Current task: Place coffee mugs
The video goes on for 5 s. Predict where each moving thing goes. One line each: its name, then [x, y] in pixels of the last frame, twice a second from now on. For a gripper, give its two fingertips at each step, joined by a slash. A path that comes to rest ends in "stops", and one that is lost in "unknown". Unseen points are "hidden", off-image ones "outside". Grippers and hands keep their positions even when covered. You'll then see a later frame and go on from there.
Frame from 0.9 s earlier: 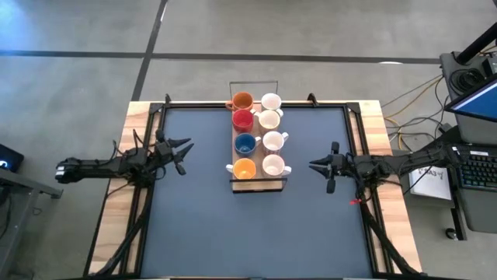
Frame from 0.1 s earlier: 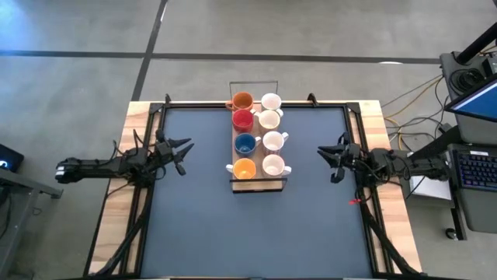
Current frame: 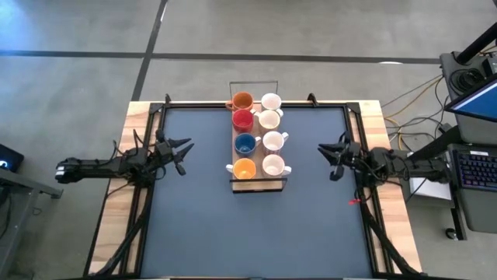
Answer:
robot's right gripper: [315, 149]/[316, 147] [319, 135]/[321, 133] stops

